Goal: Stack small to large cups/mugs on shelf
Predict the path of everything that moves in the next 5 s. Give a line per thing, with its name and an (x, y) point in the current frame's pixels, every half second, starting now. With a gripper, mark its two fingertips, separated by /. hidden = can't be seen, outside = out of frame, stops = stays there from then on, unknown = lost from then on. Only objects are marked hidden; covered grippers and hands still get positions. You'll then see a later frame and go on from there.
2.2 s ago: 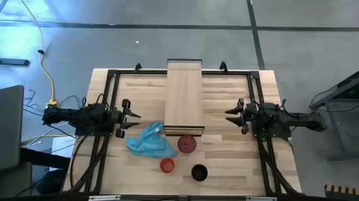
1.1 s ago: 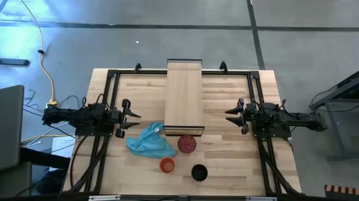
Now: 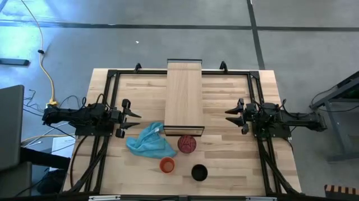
robot's left gripper: (141, 118)/(140, 123) (141, 118)/(140, 123) (135, 112)/(133, 117) (121, 103)/(118, 108) (130, 115)/(126, 118) (135, 123)/(132, 125) (139, 134)/(136, 135) (145, 142)/(143, 144) (148, 157)/(146, 160) (154, 166)/(153, 171) (159, 172)/(158, 177)
robot's right gripper: (225, 118)/(225, 112) (225, 118)/(225, 112) (232, 107)/(229, 104) (235, 104)/(232, 102) (230, 107)/(228, 106) (225, 112)/(224, 112) (240, 103)/(237, 99) (226, 107)/(225, 102) (218, 113)/(217, 107) (215, 128)/(214, 121) (218, 132)/(216, 125)

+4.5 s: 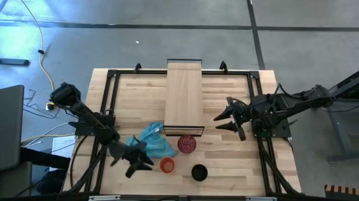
robot's left gripper: (154, 166)/(153, 171) (159, 172)/(158, 177) (158, 165)/(158, 170) (157, 164)/(157, 169) (150, 166)/(150, 171) (143, 167)/(143, 173) (140, 164)/(140, 169) (141, 162)/(142, 167) stops
robot's right gripper: (215, 128)/(214, 121) (218, 132)/(216, 125) (214, 138)/(212, 130) (206, 145)/(205, 138) (204, 155)/(202, 148) (191, 160)/(189, 153) (183, 174)/(180, 167) (173, 170)/(171, 163) (165, 169)/(164, 161) (165, 177)/(164, 169) (165, 177)/(165, 170)

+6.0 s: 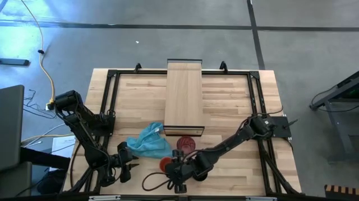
robot's right gripper: (168, 178)/(168, 170) (169, 178)/(169, 171) (171, 177)/(171, 170) (169, 178)/(169, 171) (168, 179)/(167, 171) (170, 178)/(168, 172) (171, 178)/(169, 171) (170, 175)/(170, 174) stops

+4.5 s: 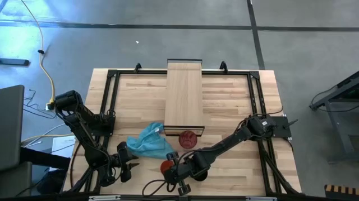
orange plastic cup: (168, 167) (170, 164) (171, 160) (176, 144) (182, 120) (186, 96) (187, 74) (185, 62) (185, 62) (185, 61) (184, 64)
robot's left gripper: (139, 159)/(139, 164) (139, 158)/(140, 163) (140, 158)/(140, 163) (141, 158)/(142, 163) (142, 157)/(143, 162) (143, 154)/(144, 159) (143, 153)/(145, 158) (143, 153)/(145, 157) (146, 150)/(147, 154) stops
robot's right gripper: (169, 177)/(169, 177) (169, 177)/(169, 177) (168, 174)/(168, 174) (178, 154)/(178, 154) (182, 131)/(182, 131) (186, 100)/(186, 100) (185, 78)/(185, 78) (184, 65)/(184, 65) (183, 64)/(183, 64) (184, 65)/(184, 65) (184, 68)/(184, 67)

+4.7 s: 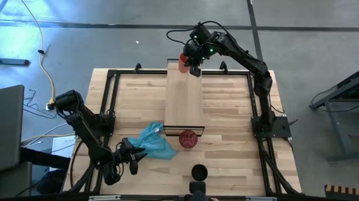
robot's right gripper: (184, 66)/(184, 66) (183, 68)/(183, 68) (185, 66)/(185, 66) (184, 68)/(184, 68) (184, 69)/(184, 68) (184, 69)/(184, 67) (183, 70)/(184, 66) (183, 70)/(183, 66) (184, 67)/(185, 62) (196, 79)/(196, 74) (205, 89)/(205, 83)

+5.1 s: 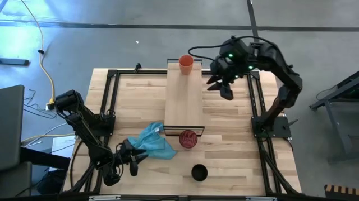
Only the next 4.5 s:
robot's left gripper: (147, 151)/(148, 155) (147, 151)/(149, 155) (148, 150)/(149, 154) (155, 163)/(155, 169) (171, 165)/(169, 171) (179, 162)/(177, 168) (186, 170)/(182, 175) (191, 167)/(188, 173) (192, 169)/(188, 175) (197, 174)/(193, 179)
robot's right gripper: (207, 90)/(207, 84) (227, 93)/(226, 88) (240, 101)/(238, 95) (239, 106)/(237, 99) (240, 103)/(238, 96) (254, 97)/(251, 91) (259, 87)/(258, 81) (240, 107)/(239, 101) (231, 112)/(231, 106) (230, 111)/(230, 106)

